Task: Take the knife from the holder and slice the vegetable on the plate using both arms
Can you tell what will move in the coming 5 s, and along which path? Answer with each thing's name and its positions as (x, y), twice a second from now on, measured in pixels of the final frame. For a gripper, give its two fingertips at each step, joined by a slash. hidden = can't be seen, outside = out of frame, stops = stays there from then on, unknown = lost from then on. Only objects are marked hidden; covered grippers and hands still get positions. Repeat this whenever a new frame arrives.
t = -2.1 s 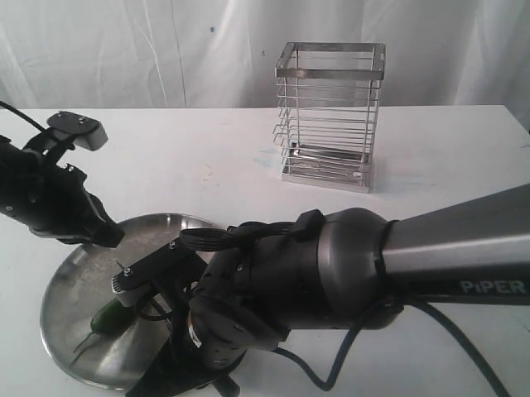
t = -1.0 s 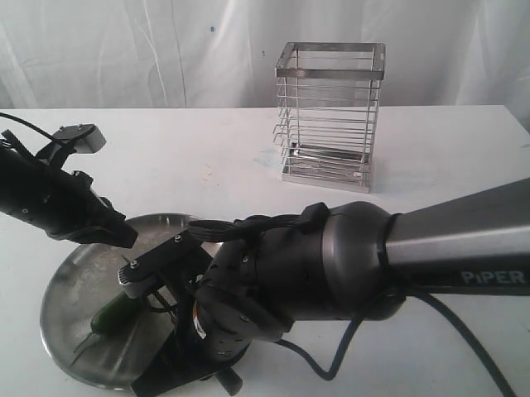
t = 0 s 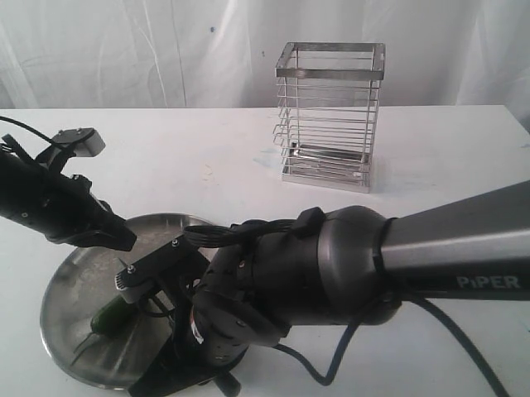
black-handled knife: (177, 326) (176, 328) (176, 328) (176, 328) (177, 329) (177, 331) (179, 333) (185, 333) (190, 329) (188, 312) (187, 297)
robot's left gripper: (133, 245)/(135, 245) (133, 244)/(135, 244) (135, 247)/(137, 247) (133, 258)/(135, 258) (138, 262)/(141, 262) (138, 270)/(141, 270) (128, 256)/(130, 256) (136, 285)/(138, 286) (141, 270)/(143, 270) (137, 233)/(139, 234) (137, 235)/(139, 236)
robot's right gripper: (192, 364)/(205, 353) (190, 367)/(204, 356) (190, 367)/(204, 356) (190, 367)/(204, 356) (190, 367)/(204, 356) (190, 371)/(204, 359) (196, 374)/(209, 362) (199, 376)/(212, 364) (211, 375)/(224, 362) (227, 353)/(238, 340) (206, 330)/(218, 316)

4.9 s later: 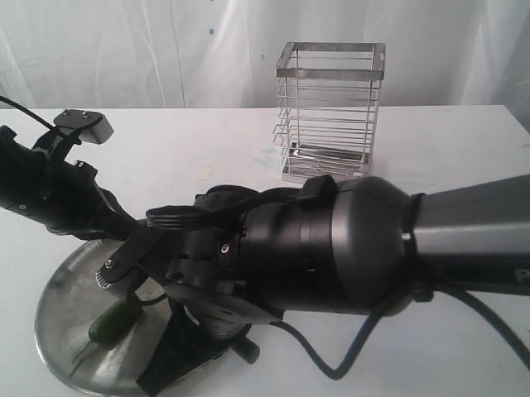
black-handled knife: (186, 298) (188, 293) (190, 289) (184, 306) (179, 324) (174, 334) stops
robot's left gripper: (137, 234)/(140, 235) (137, 238)/(140, 239) (131, 237)/(133, 237) (144, 230)/(146, 231) (139, 204)/(141, 204) (121, 231)/(123, 232) (121, 231)/(123, 232) (121, 231)/(123, 232) (116, 246)/(118, 247) (122, 275)/(124, 275) (127, 282)/(130, 282)
robot's right gripper: (208, 335)/(220, 321) (206, 326)/(218, 312) (209, 325)/(221, 311) (210, 325)/(222, 311) (200, 354)/(213, 339) (186, 378)/(200, 364) (187, 366)/(201, 352) (187, 367)/(201, 353) (188, 371)/(201, 357) stops

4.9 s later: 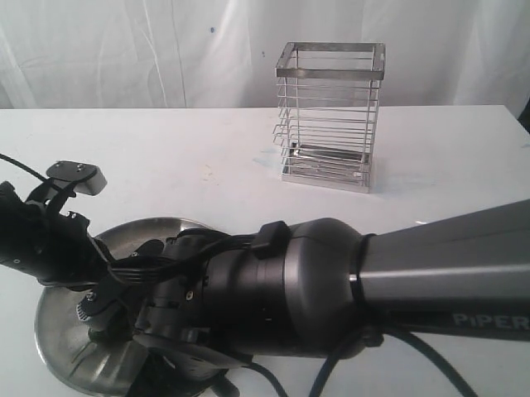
black-handled knife: (174, 336) (174, 336) (174, 336) (174, 337) hidden hidden hidden hidden (190, 342) stops
green cucumber: (116, 319) (118, 319) (119, 320) (118, 324) (118, 326) (117, 326) (117, 326) (120, 326) (129, 328) stops
robot's left gripper: (126, 282)/(128, 282) (127, 287)/(129, 288) (131, 270)/(134, 270) (130, 250)/(132, 251) (129, 268)/(131, 268) (129, 277)/(131, 278) (115, 282)/(117, 283) (121, 293)/(123, 294) (122, 266)/(124, 267) (125, 265)/(127, 266) (131, 270)/(133, 270)
robot's right gripper: (188, 372)/(201, 358) (187, 372)/(200, 358) (189, 372)/(202, 358) (191, 382)/(204, 368) (191, 384)/(204, 370) (190, 384)/(203, 370) (190, 384)/(202, 369) (192, 386)/(205, 372) (212, 383)/(224, 368) (233, 364)/(244, 350) (210, 382)/(222, 368)

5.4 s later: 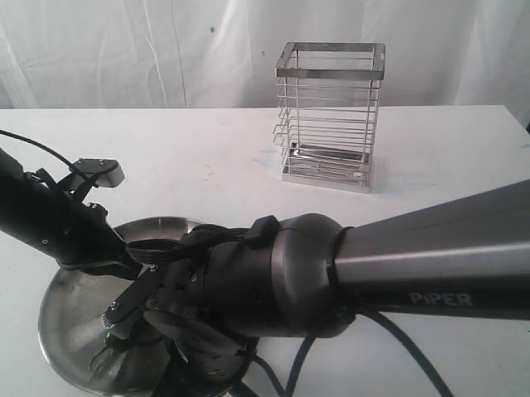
black-handled knife: (190, 345) (198, 344) (206, 343) (201, 346) (196, 348) (191, 351) (186, 350) (181, 349) (189, 350) stops
green cucumber: (131, 329) (138, 329) (144, 330) (139, 335) (135, 340) (130, 345) (128, 349) (126, 352) (129, 355) (128, 354) (125, 353)
robot's left gripper: (137, 274)/(139, 274) (143, 297)/(146, 297) (146, 270)/(148, 271) (139, 288)/(141, 289) (140, 303)/(142, 304) (141, 303)/(143, 303) (142, 302)/(144, 302) (137, 308)/(139, 308) (138, 308)/(140, 308) (124, 267)/(127, 267) (129, 265)/(132, 265)
robot's right gripper: (210, 385)/(222, 371) (212, 386)/(224, 372) (236, 382)/(247, 367) (225, 373)/(236, 358) outside/(241, 388) (220, 391)/(232, 375) (200, 382)/(211, 366) (204, 383)/(214, 368) (222, 387)/(231, 370) (225, 382)/(234, 365) (221, 391)/(231, 374)

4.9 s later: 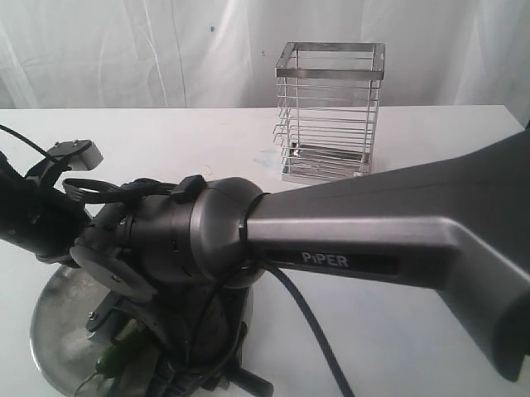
black-handled knife: (192, 351) hidden (209, 356) (210, 354) (217, 340) (227, 320) (236, 299) (232, 292) (225, 291) (217, 285) (211, 280)
green cucumber: (125, 352) (124, 360) (123, 365) (123, 366) (123, 365) (123, 365) stops
robot's left gripper: (130, 266)/(132, 266) (131, 270)/(133, 270) (131, 272)/(134, 272) (86, 290)/(107, 297) (66, 344)/(91, 358) (75, 329)/(103, 340) (76, 323)/(104, 334) (80, 321)/(109, 331) (83, 321)/(111, 330) stops
robot's right gripper: (223, 386)/(233, 369) outside outside/(250, 386) (247, 392)/(255, 374) outside/(284, 379) (291, 370)/(294, 352) (298, 281)/(291, 266) (287, 269)/(278, 255) (283, 265)/(273, 253) (272, 246)/(261, 235) (257, 247)/(246, 236)

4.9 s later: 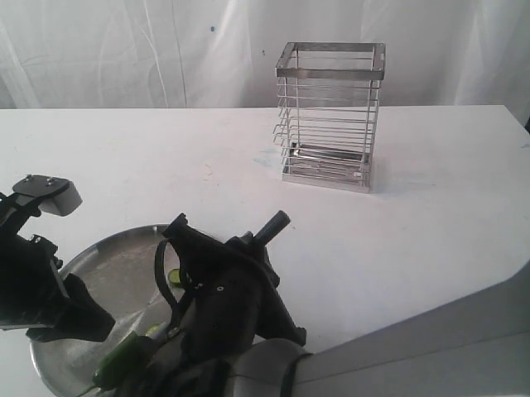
black-handled knife: (211, 283) (210, 270) (208, 286) (205, 303) (203, 319) (195, 324) (188, 328) (181, 332) (187, 332) (190, 330) (198, 346)
cucumber slice: (157, 334) (152, 331) (152, 329) (151, 326) (150, 324) (148, 325) (147, 326) stops
robot's left gripper: (84, 320)/(113, 329) (86, 320)/(115, 328) (86, 319)/(115, 327) (88, 301)/(117, 308) (93, 285)/(124, 288) (97, 282)/(128, 283) (94, 278)/(126, 280) (95, 277)/(126, 278) (108, 289)/(134, 291) (114, 296)/(140, 298) (112, 289)/(137, 293)
robot's right gripper: (259, 249)/(247, 238) (259, 228)/(247, 218) (271, 240)/(265, 225) (274, 361)/(276, 342) (248, 345)/(253, 328) (233, 360)/(241, 342) (174, 353)/(187, 335) (194, 360)/(207, 343) (201, 365)/(214, 349) (195, 342)/(209, 326) (201, 367)/(216, 352)

